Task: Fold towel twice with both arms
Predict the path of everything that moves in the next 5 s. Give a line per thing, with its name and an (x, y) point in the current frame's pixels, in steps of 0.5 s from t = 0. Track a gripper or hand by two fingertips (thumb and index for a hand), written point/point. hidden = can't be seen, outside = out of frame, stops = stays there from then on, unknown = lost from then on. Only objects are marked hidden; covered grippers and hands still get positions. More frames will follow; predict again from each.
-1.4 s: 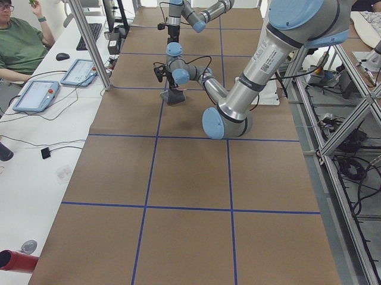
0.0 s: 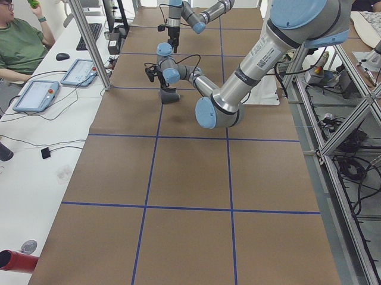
person's raised hand: (32, 7)/(35, 2) (32, 7)/(35, 2) (31, 7)/(34, 2) (31, 7)/(33, 2) (31, 7)/(33, 1) (29, 7)/(31, 1) (27, 7)/(30, 1) (26, 9)/(28, 3) (25, 12)/(26, 6) stops
robot's left gripper: (163, 86)/(163, 86) (162, 89)/(162, 89) (164, 92)/(159, 84) (163, 90)/(158, 79) (163, 91)/(157, 81) (162, 97)/(157, 87) (161, 99)/(156, 89) (157, 92)/(152, 81) (149, 94)/(143, 82) (140, 116)/(137, 102) (128, 161)/(132, 145)
robot's right gripper: (172, 56)/(176, 53) (172, 56)/(176, 54) (172, 57)/(176, 54) (172, 57)/(176, 54) (172, 58)/(176, 55) (172, 58)/(176, 55) (172, 58)/(176, 55) (172, 58)/(176, 55) (172, 60)/(176, 57) (173, 62)/(175, 59) (171, 50)/(172, 45)

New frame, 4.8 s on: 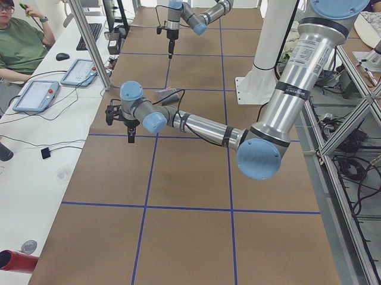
person's raised hand: (27, 12)/(25, 7) (27, 11)/(25, 6) (27, 10)/(26, 5) (27, 9)/(28, 3) (27, 7)/(29, 2) stops
robot's left gripper: (130, 146)/(132, 130) (138, 183)/(144, 167) (149, 196)/(153, 177) (151, 201)/(155, 181) (155, 204)/(159, 184) (167, 193)/(171, 173) (178, 198)/(181, 178) (177, 201)/(180, 181) (177, 202)/(180, 181) (178, 207)/(180, 186) (178, 207)/(180, 186)
robot's right gripper: (171, 57)/(173, 52) (173, 32)/(172, 25) (178, 15)/(178, 9) (184, 11)/(184, 5) (186, 10)/(187, 4) (187, 8)/(188, 3) (188, 7)/(189, 1) (189, 7)/(189, 2) stops

